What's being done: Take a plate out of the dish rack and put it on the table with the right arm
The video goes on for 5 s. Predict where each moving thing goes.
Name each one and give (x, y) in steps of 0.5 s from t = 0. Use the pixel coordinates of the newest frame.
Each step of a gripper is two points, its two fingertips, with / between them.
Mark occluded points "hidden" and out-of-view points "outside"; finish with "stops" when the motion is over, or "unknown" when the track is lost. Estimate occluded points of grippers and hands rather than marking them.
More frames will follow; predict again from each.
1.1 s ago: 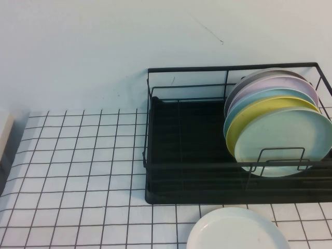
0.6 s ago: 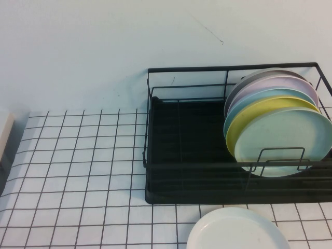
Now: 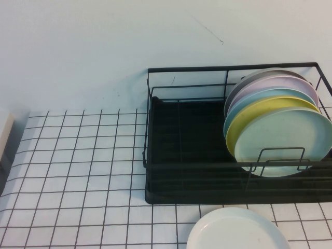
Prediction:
mint green plate: (284, 142) (284, 142) (284, 142) (284, 142) (284, 142) (283, 142) (282, 143) (283, 141) (291, 107) (292, 137) (264, 215)
black robot gripper: outside outside outside outside (323, 132)/(330, 106) (317, 131)/(324, 108) (308, 128)/(314, 111) (307, 123)/(312, 113) (327, 87)/(329, 88) outside (309, 221)/(309, 225)

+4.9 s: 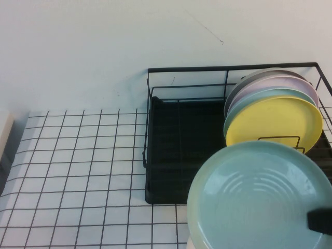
mint green plate: (262, 212) (265, 225) (251, 237) (238, 246) stops
black robot gripper: (308, 219)/(309, 224) (305, 228)/(305, 232) (293, 234)/(297, 232) (292, 213)/(298, 204) (297, 177)/(301, 169) outside outside outside outside outside outside

